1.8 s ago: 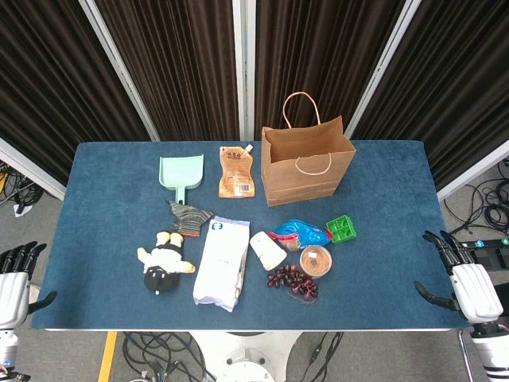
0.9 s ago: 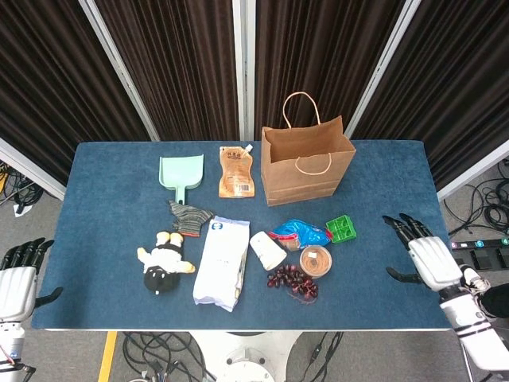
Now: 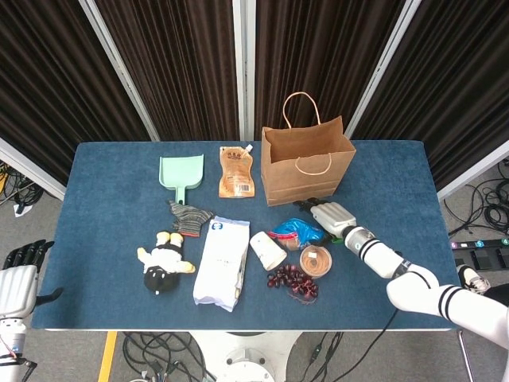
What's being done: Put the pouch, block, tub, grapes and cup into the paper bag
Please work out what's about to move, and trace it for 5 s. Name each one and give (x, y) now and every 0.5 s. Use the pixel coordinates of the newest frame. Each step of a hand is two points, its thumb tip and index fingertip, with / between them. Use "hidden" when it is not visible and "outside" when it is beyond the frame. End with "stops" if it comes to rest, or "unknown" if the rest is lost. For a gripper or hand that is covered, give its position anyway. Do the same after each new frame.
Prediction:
blue and red snack pouch: (298, 235) (292, 234) (287, 225) (303, 185) (314, 147) (302, 125) hidden hidden hidden hidden hidden
right robot hand: (319, 243)/(297, 205) (306, 244)/(287, 208) (301, 234)/(285, 208) (320, 199)/(306, 165) (331, 164)/(319, 126) (314, 140)/(304, 106) (309, 152)/(299, 106) (332, 169)/(327, 109) (371, 227)/(362, 174) (365, 247)/(353, 199) (352, 242)/(341, 205)

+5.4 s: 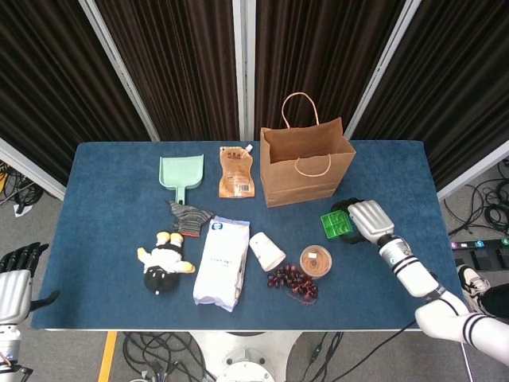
green plastic block: (336, 224) (340, 169) (324, 138) hidden hidden hidden hidden hidden hidden hidden hidden
clear round tub with orange contents: (316, 261) (316, 261) (316, 261) (316, 261) (316, 261) (316, 261) (315, 261) (314, 254) (322, 212) (331, 147) (314, 134)
right robot hand: (342, 237)/(332, 208) (342, 189)/(336, 149) (328, 155)/(322, 118) (322, 151)/(316, 107) (343, 180)/(341, 125) (365, 241)/(357, 185) (338, 277)/(314, 231) (319, 271)/(297, 233) (324, 232)/(311, 193) (328, 169)/(322, 124) (311, 154)/(304, 114)

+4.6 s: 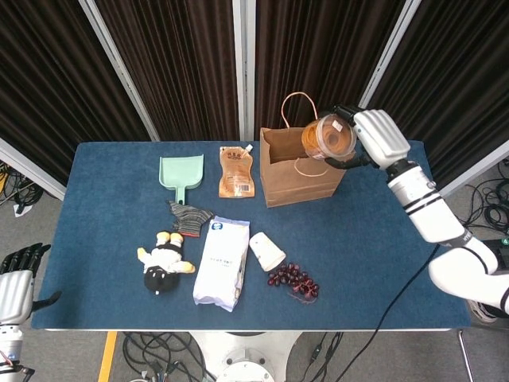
clear round tub with orange contents: (328, 138) (310, 134) hidden hidden hidden hidden hidden hidden hidden hidden hidden
bunch of dark red grapes: (294, 282) (294, 282) (294, 282) (294, 282) (294, 282) (294, 282) (294, 280) (307, 256) (330, 189) (326, 129) (308, 128)
white paper cup: (267, 251) (267, 251) (267, 251) (267, 251) (267, 251) (266, 251) (264, 243) (269, 231) (270, 230) (263, 231) (262, 231)
right robot hand: (326, 160)/(320, 116) (307, 153)/(300, 114) (314, 155)/(308, 109) (334, 184)/(326, 134) (343, 250)/(324, 204) (314, 293)/(285, 252) (304, 293)/(279, 260) (317, 268)/(302, 242) (342, 208)/(333, 174) (334, 148)/(329, 112) (315, 142)/(311, 101)

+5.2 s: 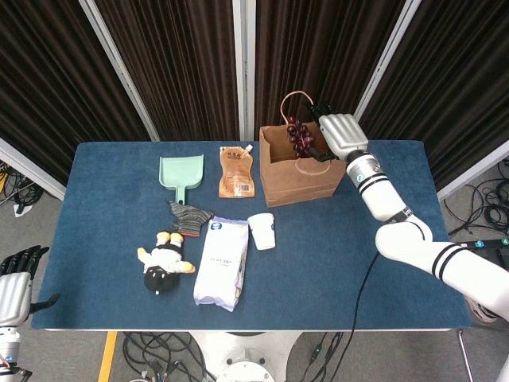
bunch of dark red grapes: (301, 138) (291, 155) (289, 162) (289, 162) (289, 162) (289, 162) (289, 162) (289, 162) (289, 162) (289, 162) hidden
white paper cup: (262, 231) (262, 231) (262, 231) (262, 231) (262, 231) (264, 230) (281, 212) (314, 158) (322, 122) (304, 141) (290, 155)
right robot hand: (309, 150)/(304, 104) (351, 179)/(349, 127) (356, 243)/(342, 189) (314, 267)/(291, 220) (275, 254)/(255, 210) (270, 248)/(252, 208) (289, 234)/(268, 189) (315, 186)/(305, 128) (317, 145)/(317, 94) (308, 157)/(308, 106) (330, 168)/(333, 117)

